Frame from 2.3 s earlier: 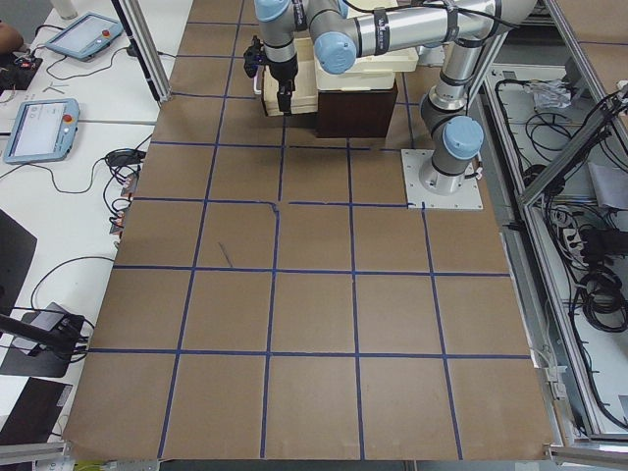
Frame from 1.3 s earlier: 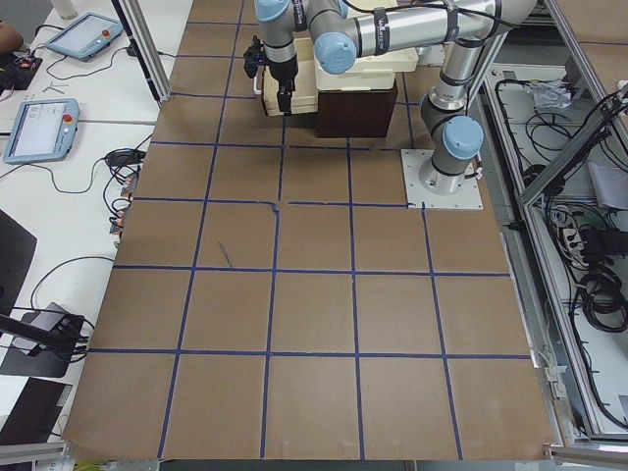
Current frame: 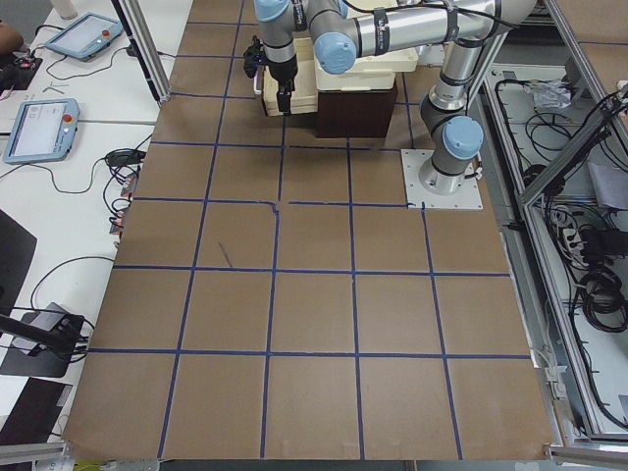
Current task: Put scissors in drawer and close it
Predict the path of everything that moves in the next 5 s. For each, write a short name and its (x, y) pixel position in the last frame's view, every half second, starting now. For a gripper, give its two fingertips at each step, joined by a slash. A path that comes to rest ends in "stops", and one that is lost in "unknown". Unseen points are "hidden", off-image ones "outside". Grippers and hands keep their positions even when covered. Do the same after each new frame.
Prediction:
robot's right gripper: outside (274, 3)/(256, 0) (276, 7)/(259, 5) (275, 8)/(259, 6) (272, 9)/(261, 8) (268, 6)/(263, 5) outside outside (259, 15)/(252, 12) (277, 43)/(269, 41) (286, 61)/(278, 59)

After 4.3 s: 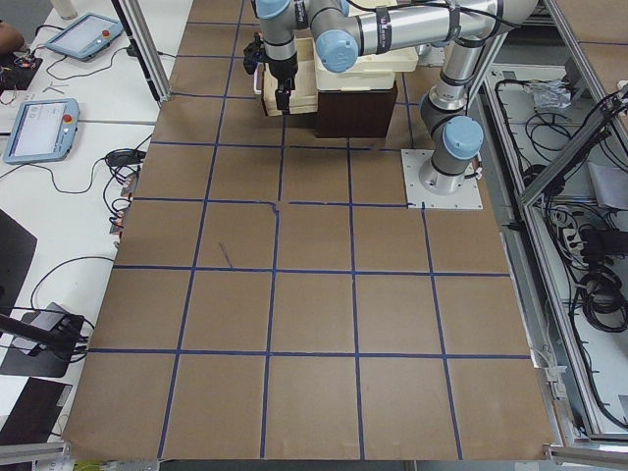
robot's left gripper: (287, 114)/(292, 91) (286, 117)/(290, 95) (288, 111)/(287, 89) (281, 111)/(280, 89) (277, 111)/(276, 89) (276, 113)/(275, 91) (273, 116)/(273, 93) (272, 117)/(272, 95) (254, 113)/(255, 89) (239, 123)/(241, 99) (238, 129)/(239, 105)
robot's right gripper: (270, 34)/(263, 31) (284, 55)/(276, 53) (288, 65)/(280, 64) (289, 73)/(282, 72) (292, 77)/(284, 76) (293, 77)/(286, 76) (294, 78)/(287, 77) (296, 75)/(282, 74) (282, 49)/(259, 43) (278, 13)/(258, 4) outside

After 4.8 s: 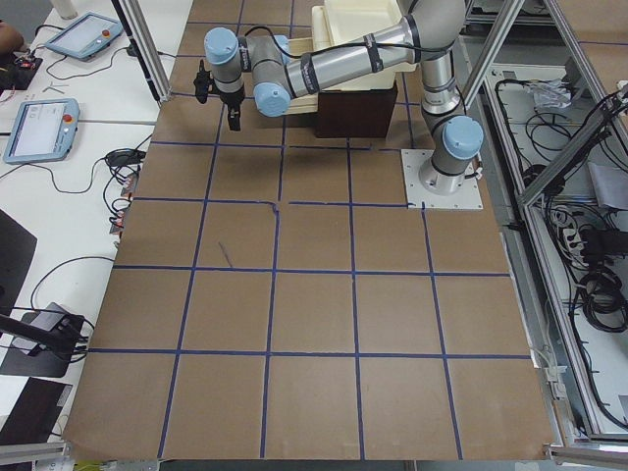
light wooden drawer with white handle: (290, 80) (290, 80) (290, 80) (291, 80) (292, 80) (294, 80) (298, 80) (303, 79) (307, 79) (311, 79) (315, 79)
robot's left gripper: (238, 129)/(238, 105) (243, 129)/(242, 105) (248, 123)/(244, 100) (257, 124)/(252, 101) (262, 124)/(256, 101) (271, 119)/(263, 97) (275, 117)/(267, 95) (278, 115)/(270, 93) (284, 112)/(275, 90) (290, 109)/(281, 87) (297, 107)/(288, 86)

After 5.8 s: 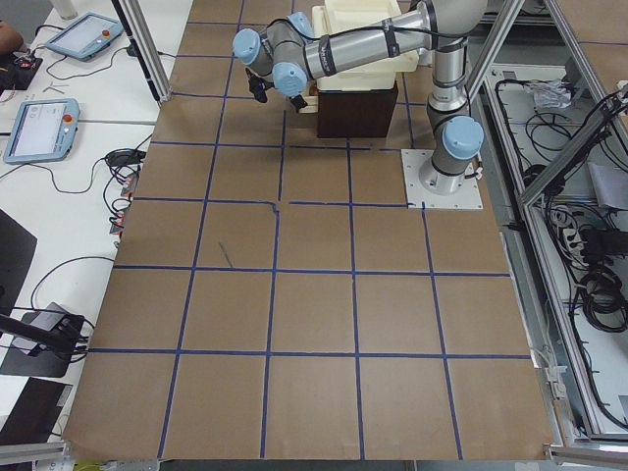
light wooden drawer with white handle: (321, 79) (321, 79) (322, 79) (323, 79) (325, 79) (327, 79) (331, 79) (336, 79) stops
robot's left gripper: (305, 105)/(296, 85) (301, 105)/(291, 84) (291, 109)/(283, 88) (300, 112)/(291, 91) (305, 111)/(295, 90) (307, 110)/(298, 90) (311, 109)/(301, 89) (318, 105)/(308, 86) (322, 104)/(312, 85) stops

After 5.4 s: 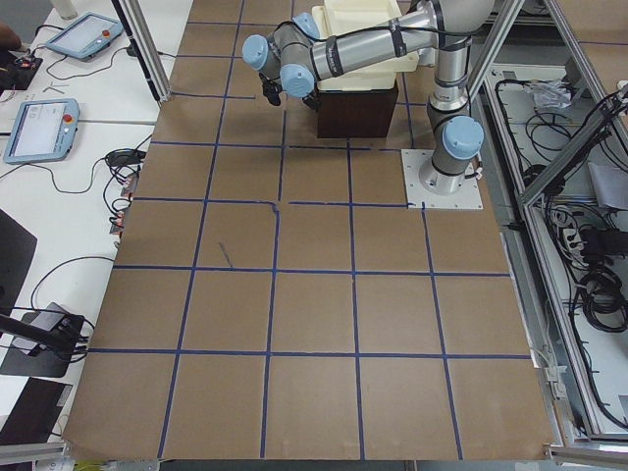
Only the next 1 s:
robot's left gripper: (319, 105)/(309, 85) (282, 113)/(278, 92) (276, 110)/(273, 88)

